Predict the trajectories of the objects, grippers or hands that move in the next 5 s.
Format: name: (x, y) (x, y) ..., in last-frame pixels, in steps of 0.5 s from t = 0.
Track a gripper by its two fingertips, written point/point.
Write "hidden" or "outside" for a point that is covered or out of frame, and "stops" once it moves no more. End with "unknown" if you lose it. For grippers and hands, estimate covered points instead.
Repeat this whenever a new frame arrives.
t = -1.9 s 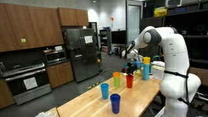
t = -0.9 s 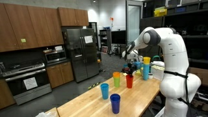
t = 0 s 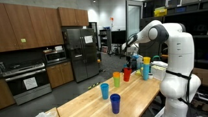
red plastic cup: (127, 74) (123, 69) (120, 67) (119, 67) (117, 67) (117, 67) (117, 67) (117, 72) (116, 76) stops
gripper: (129, 70)/(129, 70) (125, 64)/(125, 64) (122, 63)/(122, 63) (121, 62)/(121, 62) (119, 63)/(119, 63) (118, 62)/(118, 63) (118, 63)/(118, 63) (119, 63)/(119, 63) (120, 65)/(119, 65) (120, 64)/(118, 65) (119, 63)/(118, 65)

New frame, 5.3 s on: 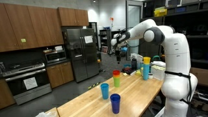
gripper: (120, 61)/(119, 64) (120, 60)/(119, 62) (120, 60)/(119, 62) (117, 63)/(117, 65) (116, 65)/(117, 68) (116, 68)/(118, 72) (115, 71)/(117, 74) (115, 73)/(118, 77) (113, 75)/(116, 79) (113, 77)/(116, 81) (112, 80)/(116, 83)

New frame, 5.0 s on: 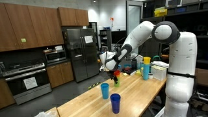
light blue plastic cup: (105, 91) (105, 91) (105, 91) (105, 91) (105, 91) (105, 91) (105, 91) (105, 91) (104, 89) (101, 82) (99, 74)
gripper: (112, 80)/(116, 83) (111, 82)/(116, 86) (110, 83)/(115, 87) (109, 84)/(115, 87) (108, 85)/(114, 88) (106, 86)/(112, 89) (106, 87)/(110, 89) (107, 87)/(108, 87) (106, 86)/(106, 86) (104, 79)/(104, 79) (102, 71)/(102, 71)

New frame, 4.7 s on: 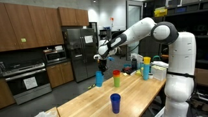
light blue plastic cup: (99, 79) (99, 70) (101, 65) (103, 61) (104, 60) (105, 59) (105, 59) (105, 59) (107, 59) (110, 58) (112, 58)
gripper: (102, 75)/(103, 75) (102, 67)/(102, 67) (104, 61)/(104, 61) (107, 58)/(107, 58) (109, 56)/(109, 56) (109, 56)/(109, 56) (109, 56)/(109, 56) (109, 57)/(109, 57) (111, 56)/(111, 56) (114, 55)/(114, 55) (116, 55)/(116, 55)

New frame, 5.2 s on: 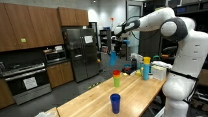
light blue plastic cup: (113, 58) (114, 60) (115, 61) (116, 62) (118, 63) (118, 64) (118, 65) stops
gripper: (116, 56)/(117, 56) (118, 57)/(118, 57) (118, 58)/(118, 58) (120, 59)/(121, 59) (122, 59)/(122, 60) (122, 61)/(122, 61) (122, 62)/(124, 63) (121, 62)/(125, 64) (122, 63)/(123, 64) (121, 63)/(122, 64) (121, 63)/(121, 63)

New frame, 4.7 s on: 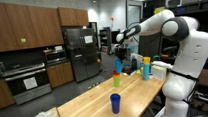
light blue plastic cup: (118, 66) (117, 66) (116, 65) (114, 62) (112, 60) (112, 59) (114, 59) (116, 62) (118, 63) (119, 65) (118, 66)
gripper: (121, 63)/(121, 64) (120, 63)/(120, 63) (119, 62)/(119, 62) (115, 57)/(116, 57) (114, 57)/(114, 57) (114, 56)/(115, 56) (116, 56)/(116, 57) (119, 58)/(119, 59) (121, 59)/(121, 60) (122, 61)/(122, 61) (121, 62)/(121, 62)

